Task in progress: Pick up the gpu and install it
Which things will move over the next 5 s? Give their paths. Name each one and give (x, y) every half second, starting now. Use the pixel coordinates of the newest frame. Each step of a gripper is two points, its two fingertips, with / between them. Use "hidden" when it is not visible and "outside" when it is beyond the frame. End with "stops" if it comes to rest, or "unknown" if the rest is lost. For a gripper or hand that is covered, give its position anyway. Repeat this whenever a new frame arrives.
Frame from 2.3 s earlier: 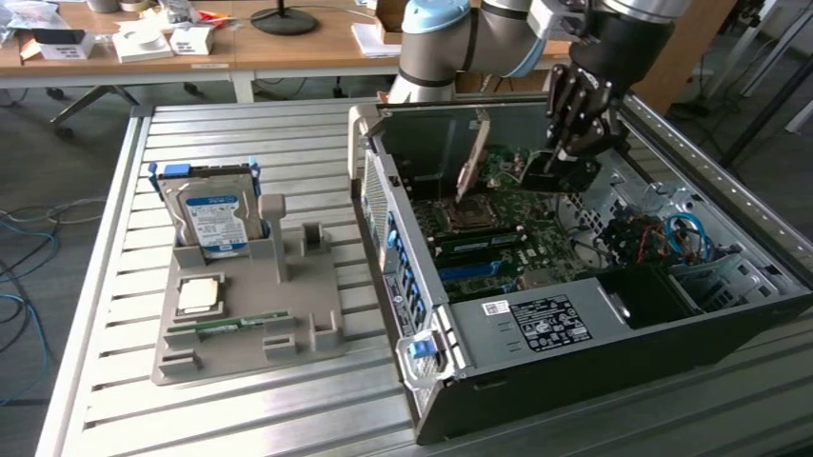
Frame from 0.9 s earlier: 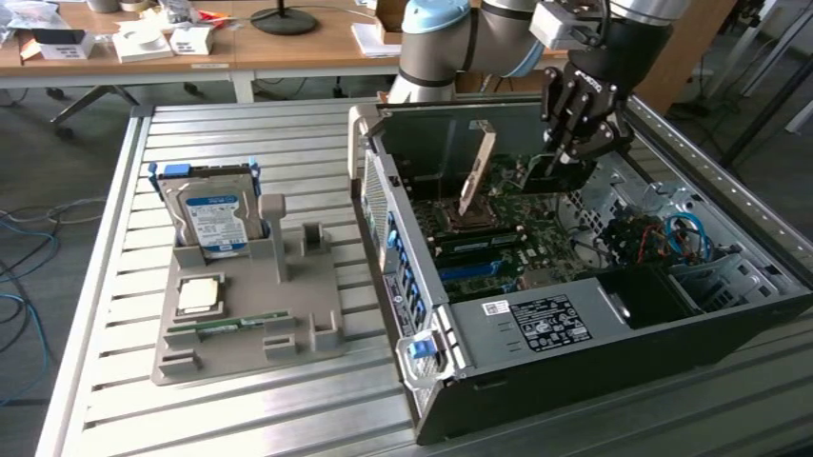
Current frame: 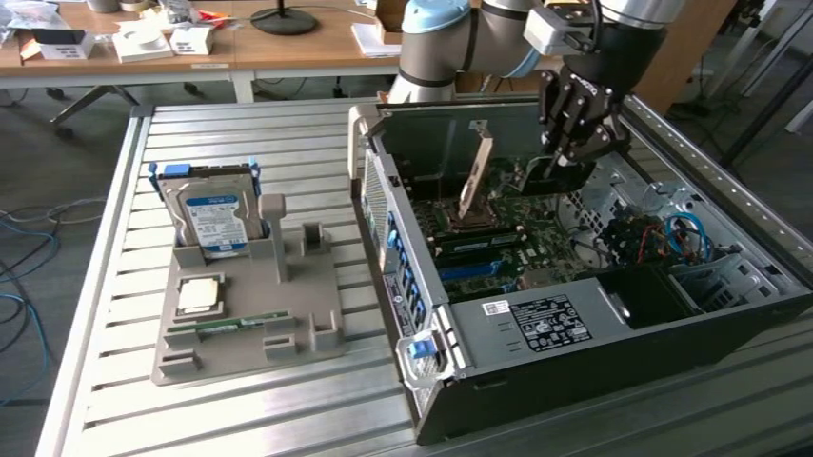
graphics card with metal bracket: (526, 169) (524, 170) (523, 172) (520, 174) (519, 177) (517, 182) (515, 186) (514, 191) (512, 196) (510, 201) (509, 204)
gripper: (547, 163)/(554, 172) (546, 164)/(553, 173) (542, 165)/(549, 175) (540, 166)/(547, 176) (539, 168)/(546, 177) (536, 174)/(543, 183) (534, 179)/(541, 189) (532, 184)/(539, 193) (530, 189)/(537, 198) (529, 192)/(535, 202) (527, 196)/(533, 205)

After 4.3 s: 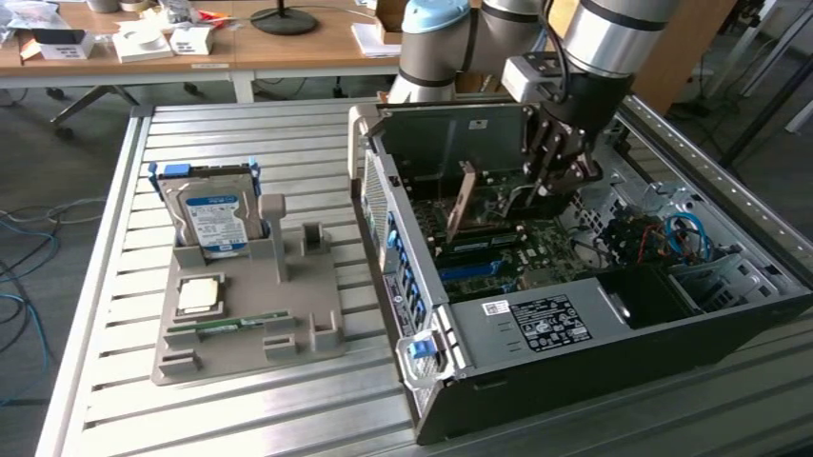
graphics card with metal bracket: (511, 199) (509, 203) (508, 206) (507, 208) (506, 210) (505, 212) (504, 214) (504, 217) (503, 220) stops
gripper: (529, 191)/(536, 200) (528, 194)/(534, 204) (527, 198)/(533, 207) (525, 201)/(531, 210) (525, 202)/(531, 211) (521, 203)/(527, 212) (521, 205)/(527, 214) (523, 208)/(529, 217) (522, 211)/(528, 220) (521, 214)/(527, 223) (519, 217)/(525, 226)

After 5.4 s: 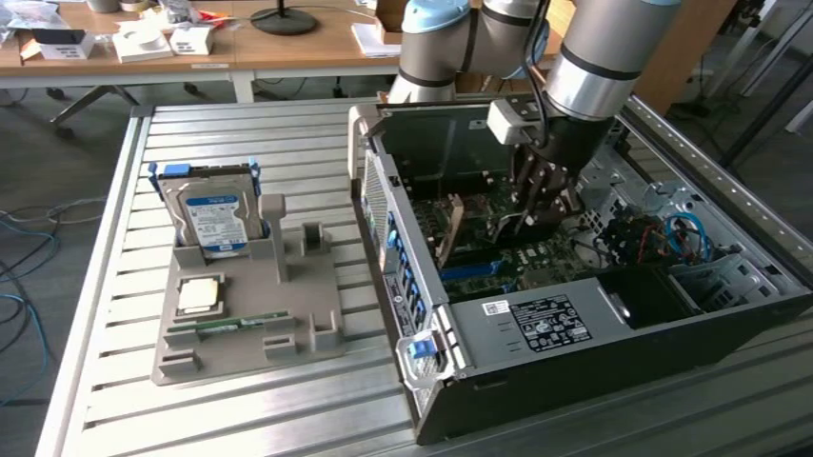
graphics card with metal bracket: (500, 227) (499, 229) (497, 230) (495, 232) (492, 233) (490, 234) (488, 235) (486, 235) (484, 235) stops
gripper: (518, 218)/(524, 228) (518, 219)/(523, 229) (515, 221)/(520, 230) (513, 221)/(518, 231) (509, 223)/(514, 232) (507, 225)/(512, 234) (505, 225)/(510, 235) (502, 226)/(508, 235) (500, 226)/(505, 236) stops

